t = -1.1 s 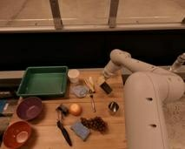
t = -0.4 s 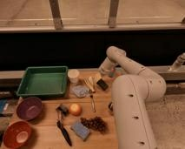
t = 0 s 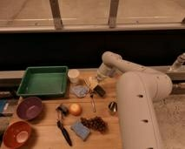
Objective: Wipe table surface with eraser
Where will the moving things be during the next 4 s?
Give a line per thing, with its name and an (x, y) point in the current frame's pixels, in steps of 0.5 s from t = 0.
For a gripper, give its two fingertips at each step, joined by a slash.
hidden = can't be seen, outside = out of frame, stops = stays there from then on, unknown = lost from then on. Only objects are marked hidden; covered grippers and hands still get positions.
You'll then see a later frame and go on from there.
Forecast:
black rectangular eraser: (99, 91) (106, 92) (110, 87) (108, 85) (104, 92) (107, 97) (113, 92) (108, 90) (103, 92)
robot's right gripper: (92, 87)/(92, 86) (99, 89)/(100, 89) (103, 83)/(103, 82) (101, 81)/(101, 80) (96, 89)/(96, 88) (100, 93)/(100, 92) (108, 86)/(109, 86) (103, 84)/(104, 83) (94, 90)/(95, 90)

